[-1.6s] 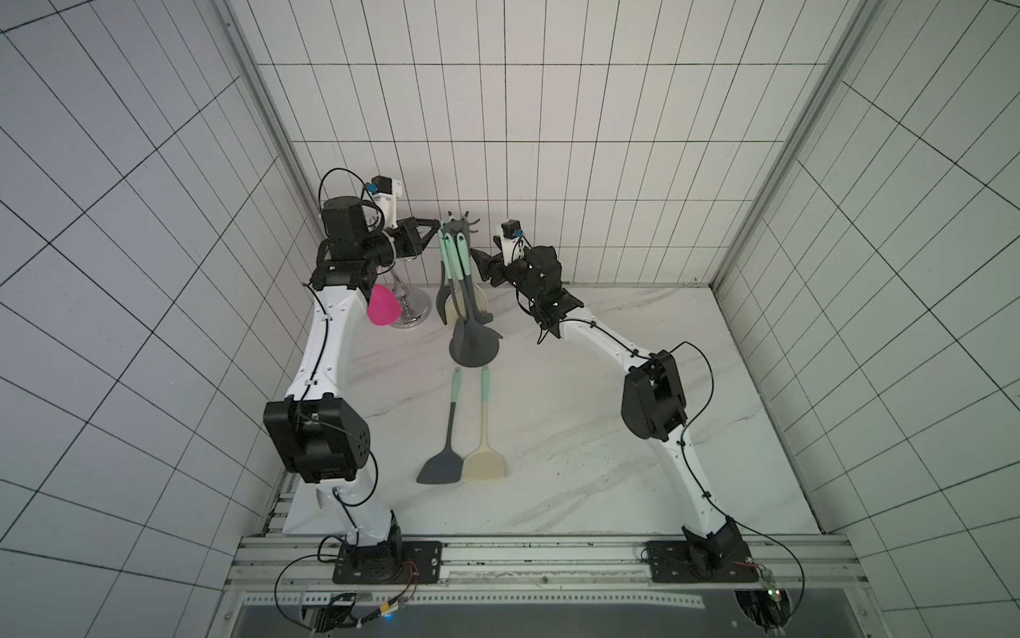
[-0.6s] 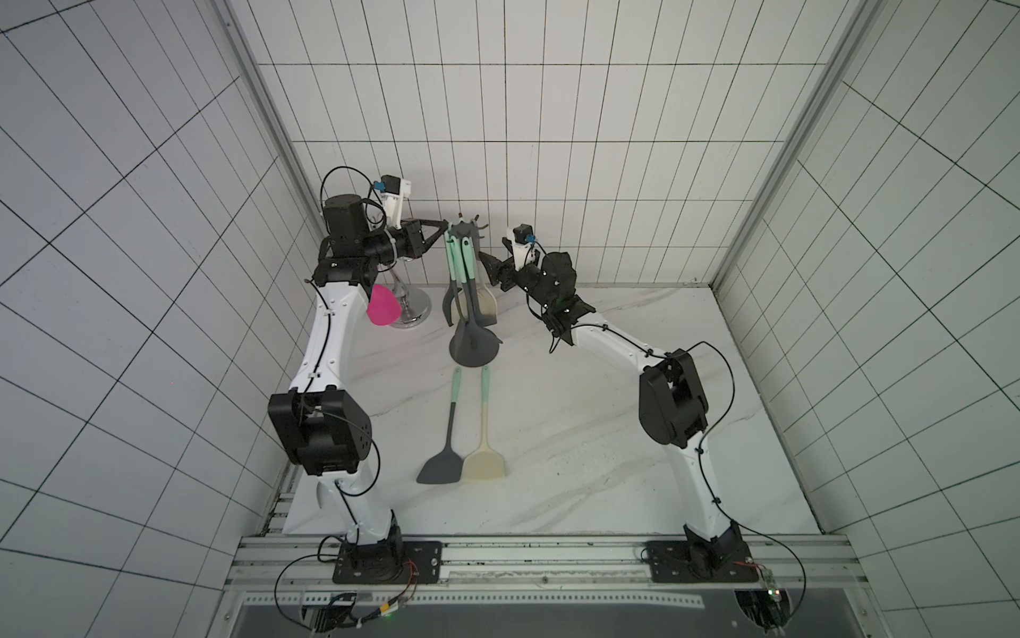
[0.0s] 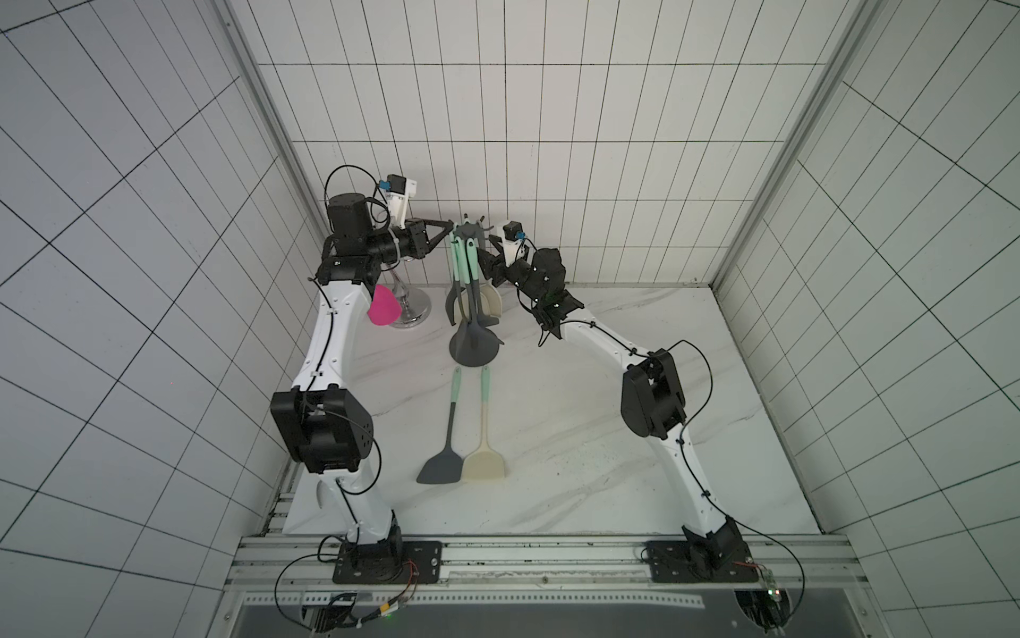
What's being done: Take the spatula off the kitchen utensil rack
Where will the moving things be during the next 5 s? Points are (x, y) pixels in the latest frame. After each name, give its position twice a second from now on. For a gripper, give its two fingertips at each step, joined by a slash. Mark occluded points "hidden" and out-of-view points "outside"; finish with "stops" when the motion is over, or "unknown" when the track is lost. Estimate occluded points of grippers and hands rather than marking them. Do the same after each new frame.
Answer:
cream spatula with grey handle: (488, 286) (503, 280) (518, 274) (554, 340) (575, 387) (569, 401) (566, 404) (572, 412) (540, 412) (530, 428) (527, 433)
robot's left gripper: (454, 228)/(454, 228) (452, 229)/(453, 229) (446, 233)/(456, 233) (417, 261)/(434, 257) (429, 315)/(447, 312) (541, 383)/(560, 392) (565, 388)/(579, 392) (584, 392)/(585, 393) (538, 383)/(539, 383) (530, 410)/(531, 409) (525, 418)/(527, 417)
robot's right gripper: (475, 246)/(491, 236) (488, 238)/(491, 236) (515, 237)/(519, 236) (565, 285)/(569, 283) (562, 350)/(566, 348) (567, 345)/(569, 345) (571, 355)/(573, 355) (574, 356)/(577, 357) (588, 362)/(601, 363) (598, 382)/(614, 382) (599, 388)/(615, 388)

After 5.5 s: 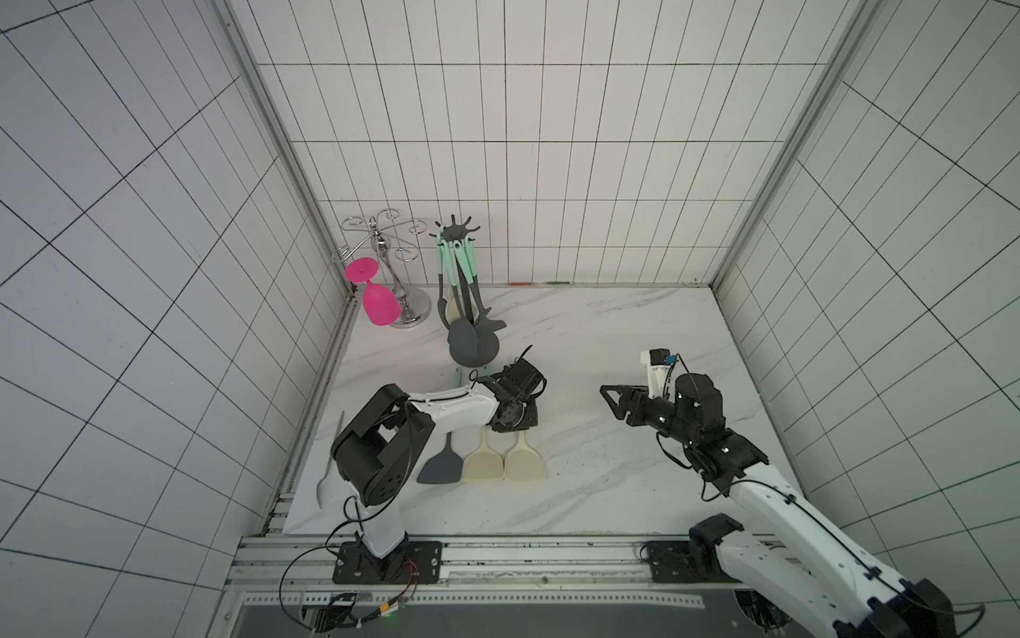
dark spatula with mint handle: (456, 293) (456, 293) (456, 293) (456, 293) (456, 293) (466, 300) (473, 308) (475, 314) (471, 316) (470, 326) (480, 345)
robot's left gripper: (522, 422)/(525, 422) (515, 419)/(525, 418) (477, 355)/(487, 352) (425, 285)/(433, 281) (446, 272)/(454, 270) (451, 268)/(457, 267) (453, 267)/(457, 266) (452, 266)/(454, 266) (445, 270)/(447, 269) (437, 270)/(440, 270) (494, 319)/(496, 320)
robot's right gripper: (601, 389)/(617, 389) (601, 391)/(617, 391) (592, 378)/(609, 379) (532, 306)/(549, 304) (489, 236)/(507, 232) (462, 229)/(478, 226) (463, 233)/(478, 229) (463, 242)/(478, 238) (466, 242)/(481, 239) (477, 262)/(492, 258) (539, 353)/(555, 346)

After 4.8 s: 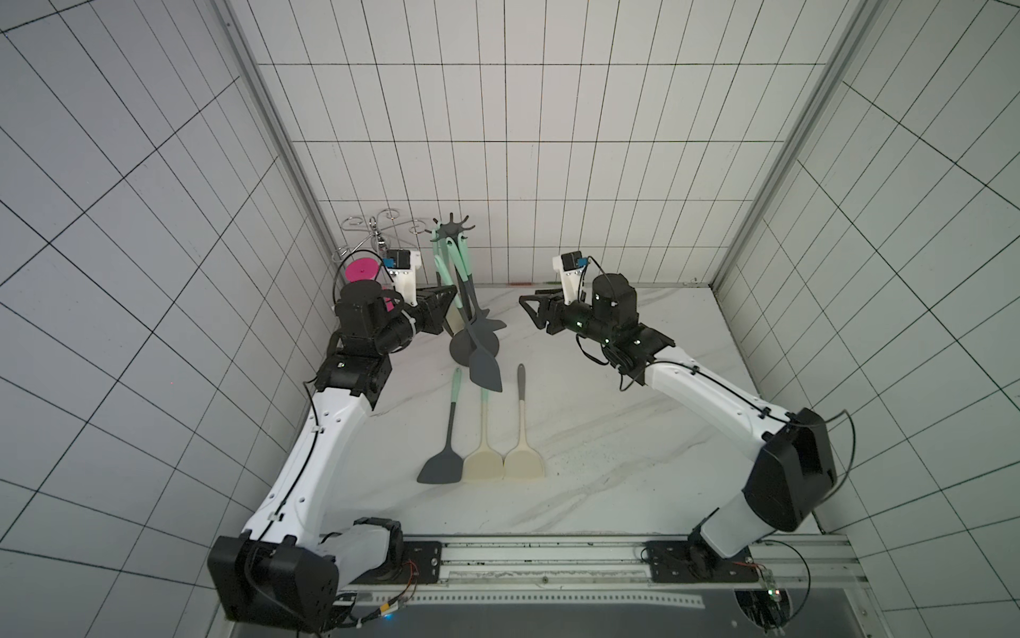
dark spatula with mint handle: (473, 341) (490, 349) (506, 357) (527, 361) (564, 350) (560, 355) (558, 358) (556, 367) (552, 388) (570, 431) (568, 440)
robot's left gripper: (452, 289)/(455, 289) (512, 324)/(515, 325) (500, 321)/(503, 321) (500, 327)/(503, 327) (511, 346)/(529, 349) (541, 354)/(553, 355) (560, 347)/(571, 348) (564, 350)/(565, 351) (561, 375)/(563, 375) (572, 419)/(573, 419) (567, 424)/(569, 424)
robot's right gripper: (519, 301)/(534, 295) (545, 403)/(563, 395) (542, 412)/(555, 406) (543, 418)/(544, 417) (554, 409)/(555, 409) (550, 413)/(551, 413) (550, 416)/(551, 416) (554, 419)/(561, 417) (604, 416)/(622, 413) (635, 420)/(656, 420) (636, 422)/(658, 422)

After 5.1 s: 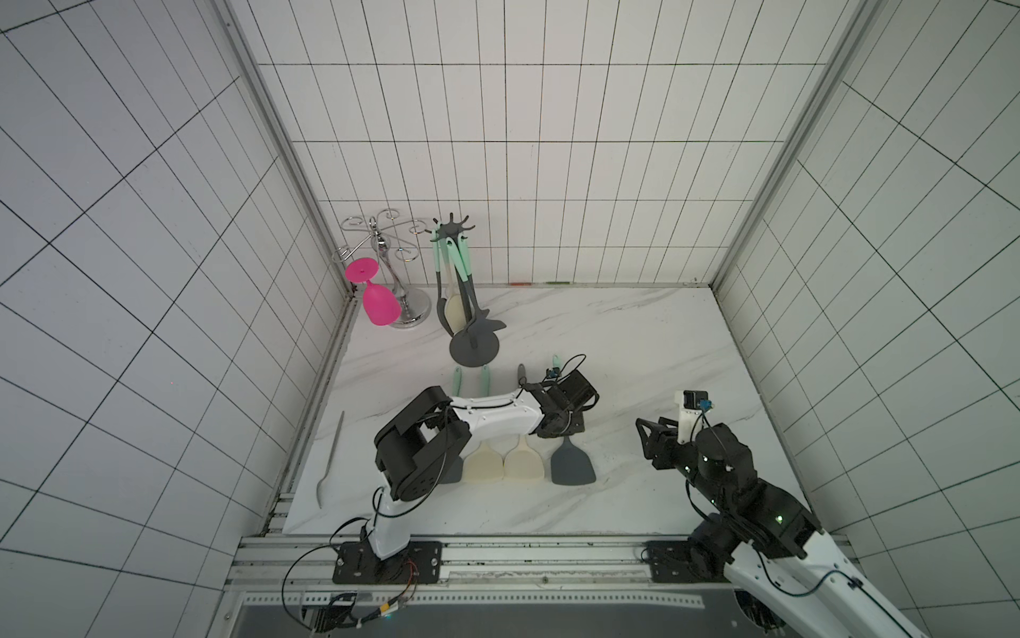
dark spatula with mint handle: (480, 297) (480, 297) (480, 297) (480, 297) (480, 297) (480, 297) (480, 297) (484, 302) (488, 308) (489, 313) (496, 319)
robot's left gripper: (567, 425)/(568, 424) (555, 418)/(557, 418) (553, 418)/(562, 417) (546, 409)/(557, 409) (472, 329)/(484, 325) (426, 280)/(435, 276) (444, 257)/(454, 254) (452, 248)/(456, 246) (448, 245)/(449, 245) (451, 248)/(452, 248) (472, 252)/(473, 252)
robot's right gripper: (636, 422)/(658, 422) (634, 423)/(656, 422) (631, 422)/(654, 422) (629, 421)/(652, 420) (607, 402)/(629, 400) (533, 312)/(553, 309) (497, 255)/(516, 251) (465, 226)/(484, 220) (460, 237)/(478, 231) (468, 261)/(487, 255) (477, 271)/(496, 264)

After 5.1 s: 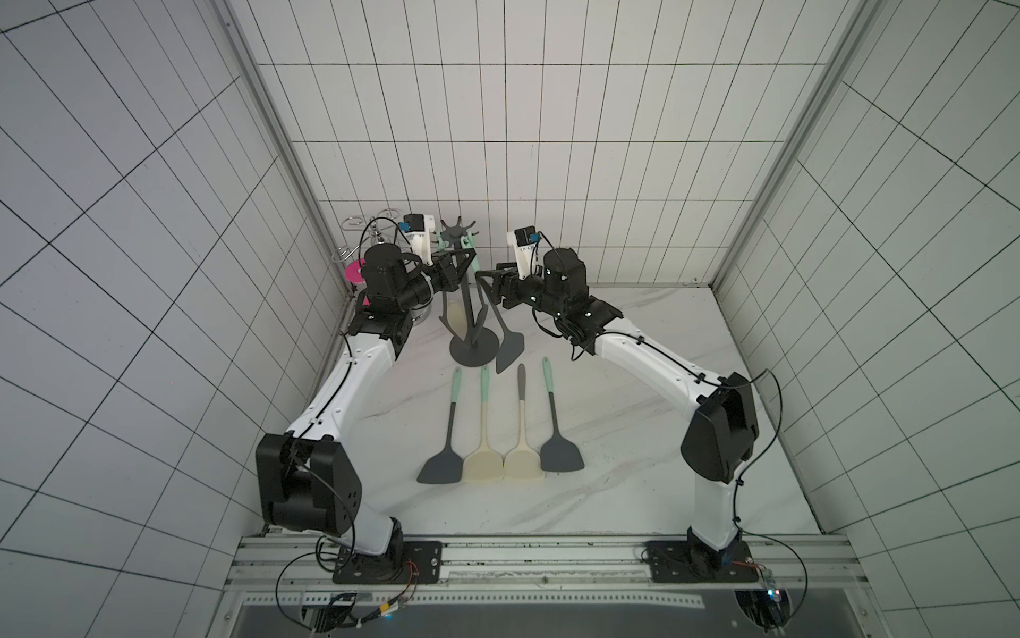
dark spatula with mint handle: (497, 321) (496, 319) (496, 319) (496, 317) (504, 318) (550, 346) (587, 394) (589, 421) (579, 413) (563, 392) (565, 391)
robot's left gripper: (472, 252)/(473, 252) (472, 253)/(473, 253) (461, 254)/(470, 254) (449, 245)/(457, 244) (448, 242)/(455, 240) (442, 261)/(454, 259) (493, 315)/(507, 324) (569, 356)/(578, 365) (562, 349)/(563, 349) (531, 336)/(533, 335) (527, 338)/(528, 338)
robot's right gripper: (477, 274)/(497, 267) (473, 290)/(490, 282) (478, 290)/(481, 288) (479, 288)/(482, 286) (483, 277)/(487, 275) (532, 318)/(536, 315) (566, 372)/(568, 369) (561, 394)/(562, 392) (562, 400)/(574, 389) (545, 400)/(565, 383) (554, 381)/(555, 379)

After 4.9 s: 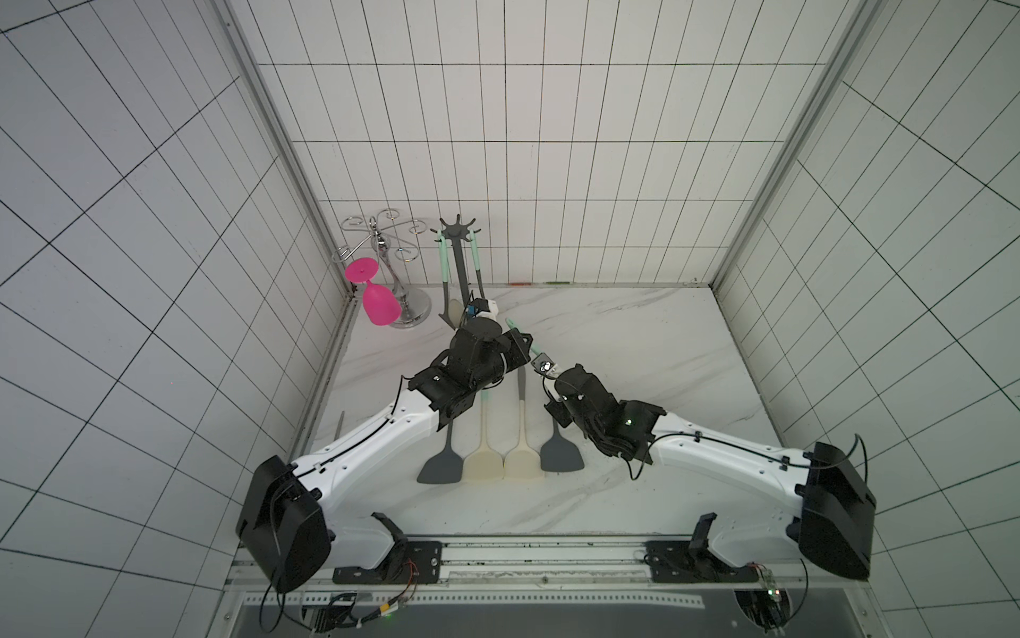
dark spatula with mint handle: (566, 392) (556, 385) (550, 383) (555, 388) (561, 396) (561, 403) (554, 396) (550, 400) (560, 396) (601, 385) (606, 418)
robot's left gripper: (529, 339)/(530, 338) (521, 339)/(522, 338) (513, 337)/(514, 337) (508, 338)/(515, 335) (514, 322)/(521, 327) (528, 320)/(528, 320) (511, 331)/(513, 330) (507, 333)/(509, 332) (505, 336)/(508, 335) (471, 334)/(485, 329) (466, 346)/(480, 341)
robot's right gripper: (553, 382)/(557, 379) (557, 370)/(558, 369) (539, 388)/(560, 369) (539, 375)/(541, 372) (535, 388)/(536, 385) (532, 392)/(533, 386) (536, 378)/(554, 364) (528, 384)/(540, 373) (528, 384)/(530, 382) (598, 358)/(602, 357) (598, 400)/(602, 400)

